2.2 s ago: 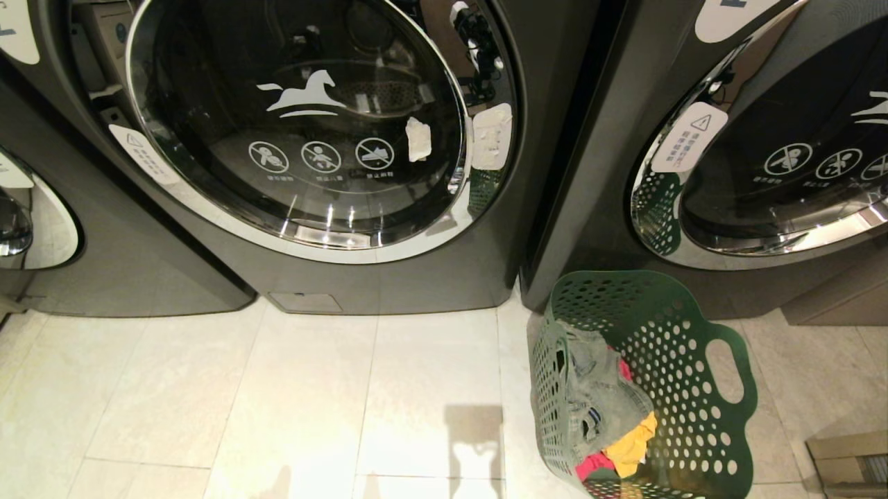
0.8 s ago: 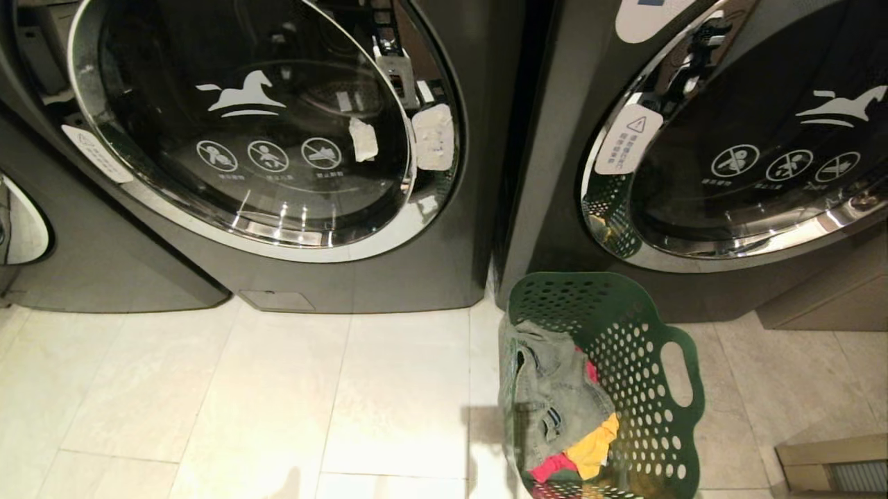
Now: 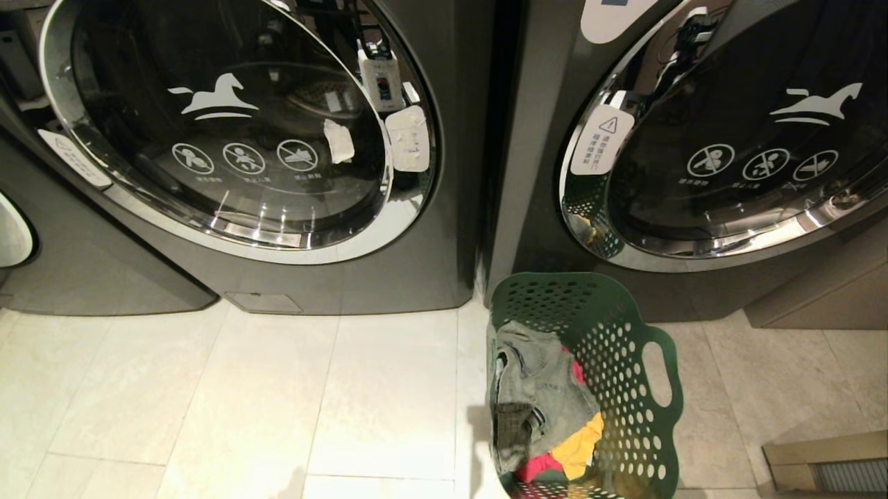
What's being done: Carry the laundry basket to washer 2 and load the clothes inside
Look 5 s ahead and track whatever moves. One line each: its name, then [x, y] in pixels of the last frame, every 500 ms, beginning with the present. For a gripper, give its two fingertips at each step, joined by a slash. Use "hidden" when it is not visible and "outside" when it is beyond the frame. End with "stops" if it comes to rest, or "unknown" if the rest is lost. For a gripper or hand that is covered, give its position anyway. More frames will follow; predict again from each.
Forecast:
round glass washer door with chrome rim: [218, 93] [105, 127] [72, 143] stops
robot's left gripper: outside outside outside outside outside outside outside [75, 343]/[119, 348] [201, 329]/[249, 336] [229, 231]/[278, 245] [233, 208]/[281, 222]

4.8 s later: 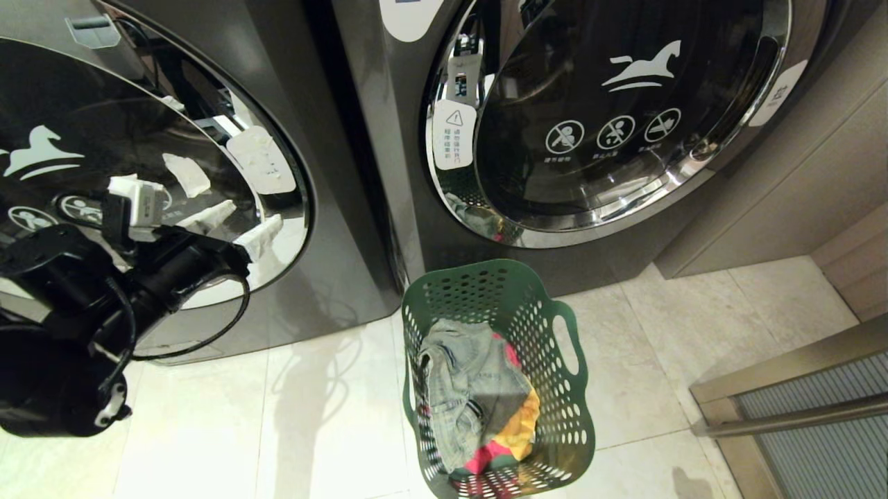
round glass washer door with chrome rim: [72, 143] [72, 143] [72, 143] [72, 143] [72, 143] [72, 143] [72, 143] [70, 144] [67, 148] [62, 160] [61, 164]
robot's left gripper: [231, 212]/[280, 226] [236, 197]/[283, 213] [239, 185]/[288, 203] [249, 178]/[297, 196] [263, 180]/[309, 198] [277, 181]/[317, 195] [286, 175]/[322, 193] [299, 187]/[329, 214] [302, 196]/[329, 227] [302, 214]/[325, 248] [275, 215]/[300, 245]

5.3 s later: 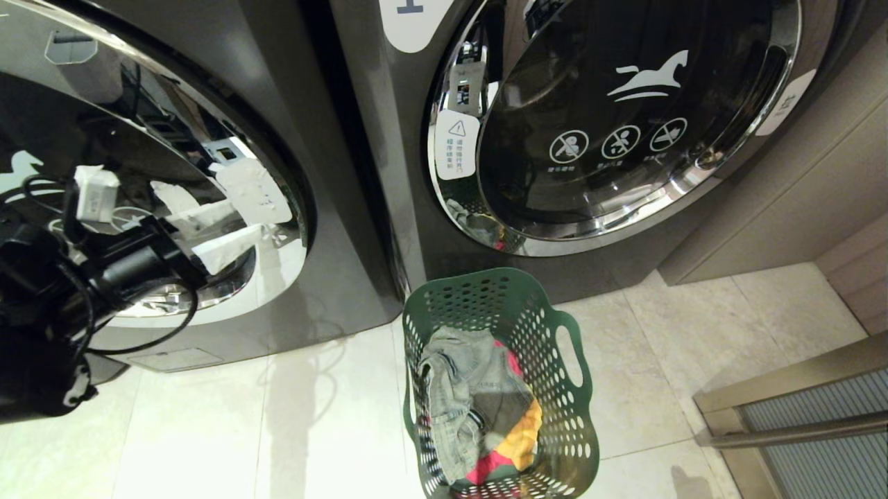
robot's left gripper: [233, 211]/[262, 236] [178, 203]/[212, 227] outside outside/[5, 160] [139, 261]/[175, 266] [184, 260]/[217, 270] [216, 235]/[249, 251] [240, 225]/[275, 248] [238, 214]/[276, 234] [245, 202]/[282, 223] [258, 206]/[293, 230]

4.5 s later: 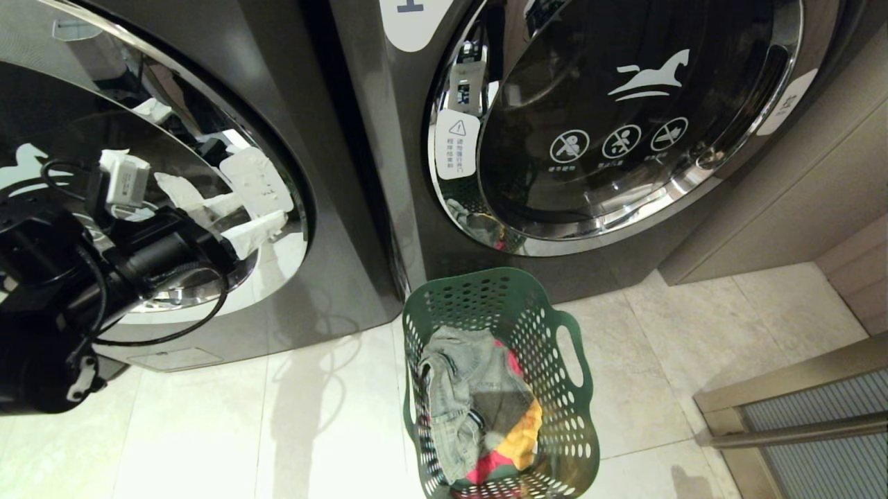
round glass washer door with chrome rim: [65, 157] [62, 160] [54, 171] [45, 219] [36, 268] [20, 313] [2, 357] [0, 379] [0, 394] hidden hidden
robot's left gripper: [246, 201]/[283, 223] [258, 207]/[293, 231] [200, 213]/[240, 234] outside/[50, 184] outside stops

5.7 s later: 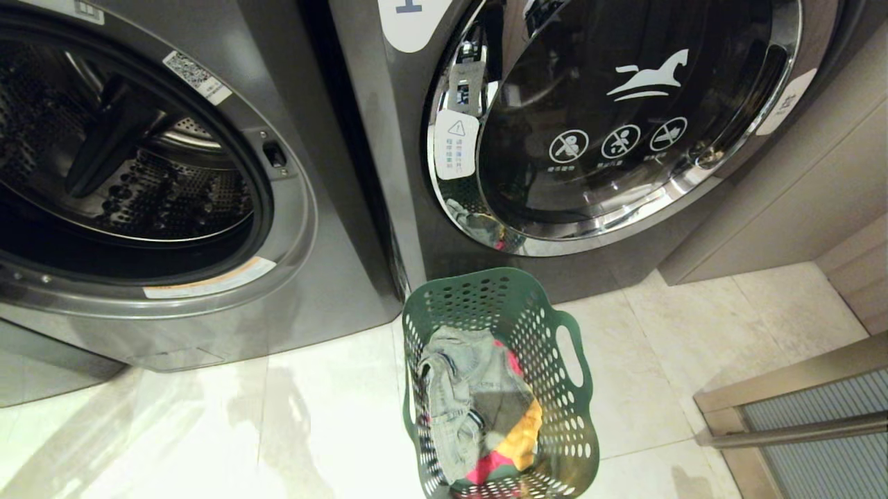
robot's left gripper: outside outside outside [51, 433]/[55, 433] outside outside stops

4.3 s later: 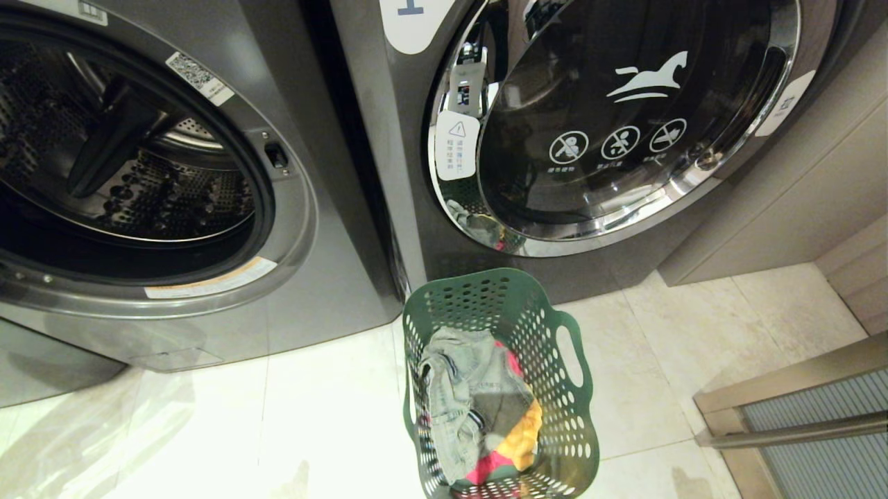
round glass washer door with chrome rim: hidden [0, 409] [0, 395] [0, 379] [0, 376] [0, 373] [3, 364] [14, 335] [25, 306] [50, 290] [88, 290]

